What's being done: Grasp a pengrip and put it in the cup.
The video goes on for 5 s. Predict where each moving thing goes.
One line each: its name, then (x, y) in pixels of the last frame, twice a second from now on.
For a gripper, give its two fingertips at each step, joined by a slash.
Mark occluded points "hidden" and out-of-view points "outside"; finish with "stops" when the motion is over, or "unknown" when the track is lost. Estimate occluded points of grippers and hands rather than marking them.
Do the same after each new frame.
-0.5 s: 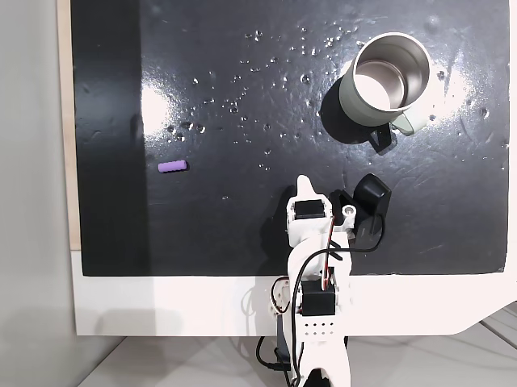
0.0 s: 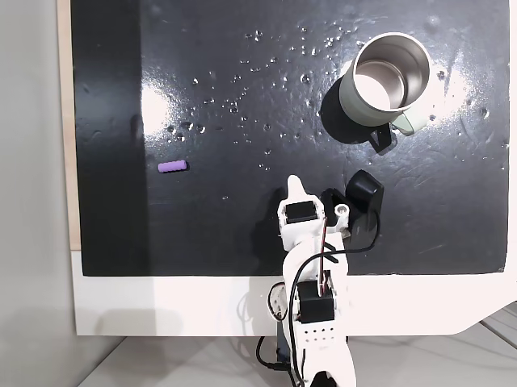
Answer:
gripper: (300, 177)/(300, 177) (265, 177)/(265, 177) (199, 172)/(199, 171) (170, 170)/(169, 146) (173, 173)/(173, 150) (171, 179)/(171, 158) (174, 182)/(174, 178) (180, 169)/(180, 168) (247, 138)/(247, 137) (342, 113)/(342, 111) (377, 66)/(377, 65)

